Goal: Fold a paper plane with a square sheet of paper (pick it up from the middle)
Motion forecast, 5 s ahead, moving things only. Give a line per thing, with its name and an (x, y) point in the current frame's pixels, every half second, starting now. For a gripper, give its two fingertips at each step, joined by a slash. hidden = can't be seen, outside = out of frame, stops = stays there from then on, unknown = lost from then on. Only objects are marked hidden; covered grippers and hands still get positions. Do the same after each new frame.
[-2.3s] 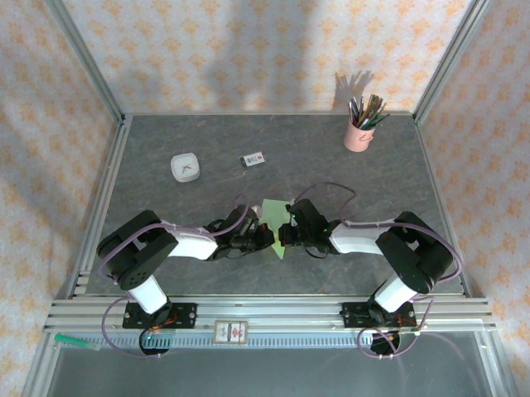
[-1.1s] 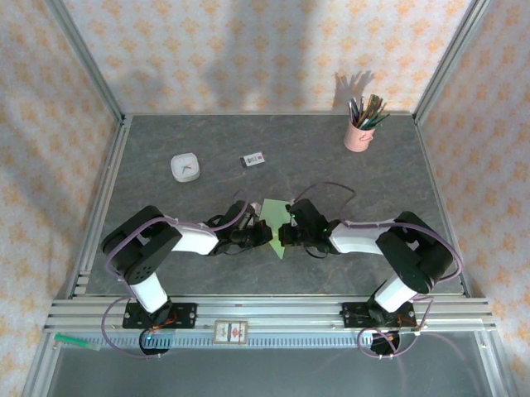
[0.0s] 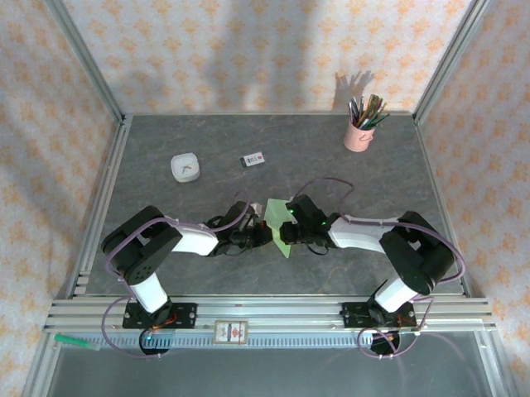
robot's right gripper: (284, 234)/(287, 233) (285, 233)/(288, 233) (286, 233)/(288, 233) (285, 231)/(290, 231) (290, 228)/(291, 228) (283, 245)/(283, 245) (281, 247)/(282, 247) (284, 254)/(285, 254) (286, 250)/(286, 250) stops

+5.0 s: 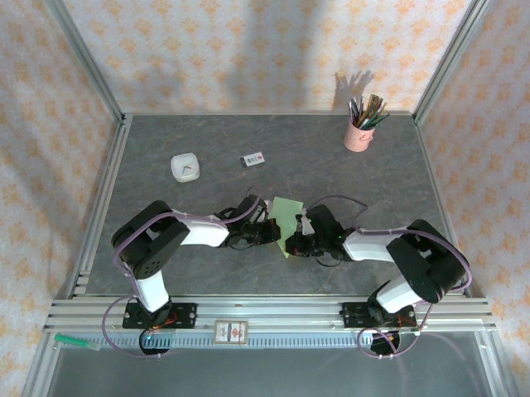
folded green paper: (285, 222) (285, 222) (286, 222) (288, 226) (289, 227) stops
robot's left gripper: (279, 235)/(279, 234) (273, 228)/(274, 228) (266, 215)/(268, 214) (257, 206)/(262, 204) (260, 222)/(269, 219) (266, 223)/(275, 220) (260, 221)/(270, 219) (262, 222)/(272, 220) (271, 224)/(280, 222) (273, 226)/(281, 224) (277, 226)/(283, 224)
robot's right gripper: (286, 249)/(286, 249) (286, 249)/(286, 249) (287, 249)/(287, 249) (290, 249)/(291, 249) (290, 229)/(291, 229) (296, 232)/(298, 232) (288, 224)/(290, 223) (295, 238)/(296, 238) stops

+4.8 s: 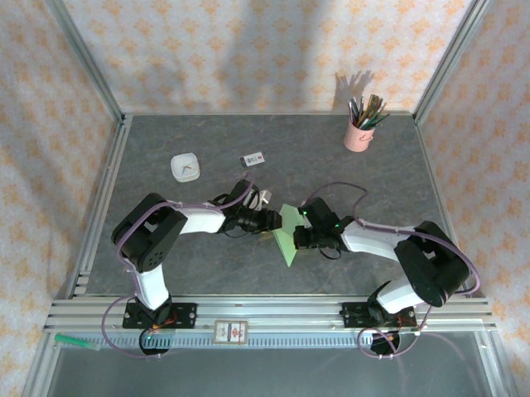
folded green paper: (291, 231) (291, 230) (275, 228) (268, 227) (261, 226) (262, 225) (262, 226) (261, 228) (262, 228) (264, 227) (266, 231)
robot's left gripper: (275, 227)/(282, 225) (279, 225)/(281, 225) (263, 225)/(264, 225) (255, 226)/(255, 225) (253, 225)/(253, 224) (253, 223)/(253, 222) (253, 224)/(253, 224) (253, 226)/(253, 225) (256, 223)/(257, 223) (256, 225)/(256, 224) (250, 221)/(256, 216)
robot's right gripper: (297, 239)/(297, 239) (296, 239)/(298, 239) (283, 224)/(288, 224) (262, 235)/(273, 232) (260, 245)/(271, 240) (256, 241)/(268, 236) (258, 239)/(269, 235) (260, 238)/(269, 234) (264, 236)/(271, 233) (267, 234)/(269, 233) (274, 240)/(274, 240)

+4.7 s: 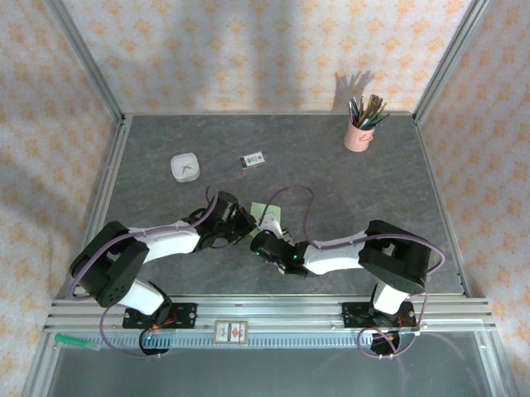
folded green paper: (265, 227) (267, 234) (266, 237) (266, 237) (265, 237) (264, 239) (267, 240) (269, 242) (275, 243) (261, 242) (261, 242)
robot's left gripper: (255, 225)/(257, 224) (248, 222)/(253, 217) (255, 233)/(259, 230) (258, 242)/(262, 240) (259, 243)/(263, 241) (258, 245)/(261, 243) (258, 246)/(261, 244) (258, 241)/(262, 239) (265, 236)/(267, 235) (247, 234)/(248, 233) (247, 236)/(247, 235)
robot's right gripper: (268, 234)/(269, 234) (273, 241)/(273, 241) (271, 244)/(273, 244) (270, 246)/(273, 245) (268, 247)/(272, 245) (269, 247)/(270, 246) (270, 250)/(271, 250) (274, 251)/(274, 250) (280, 250)/(280, 250) (267, 248)/(267, 248) (269, 250)/(269, 250)

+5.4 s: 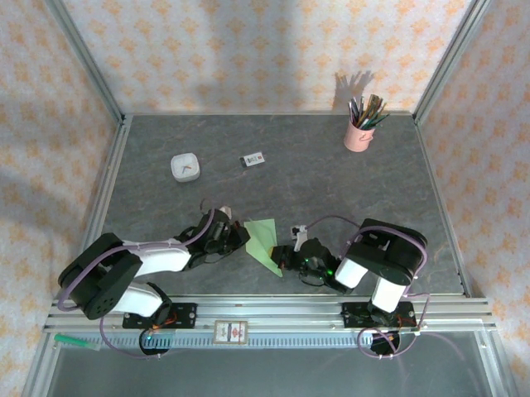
robot's left gripper: (249, 235)/(250, 235) (261, 234)/(261, 234) (265, 232)/(265, 232) (268, 232)/(268, 232) (267, 233)/(267, 233) (266, 233)/(266, 233) (263, 234)/(263, 234) stops

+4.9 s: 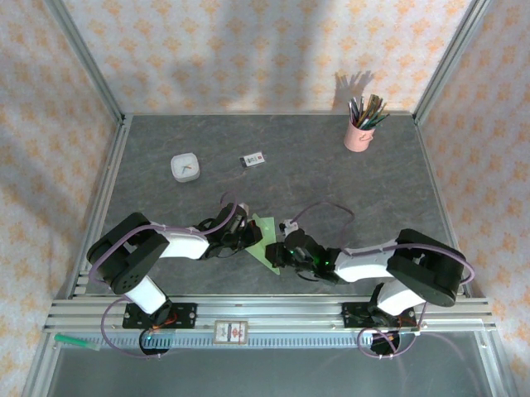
robot's right gripper: (266, 249)/(268, 249) (269, 252)/(271, 252) (271, 253)/(272, 253) (269, 249)/(270, 249) (263, 254)/(265, 253) (268, 259)/(269, 258) (270, 260)/(270, 260) (272, 265)/(272, 265) (276, 269)/(276, 269) (284, 269)/(284, 269) (267, 261)/(267, 261)

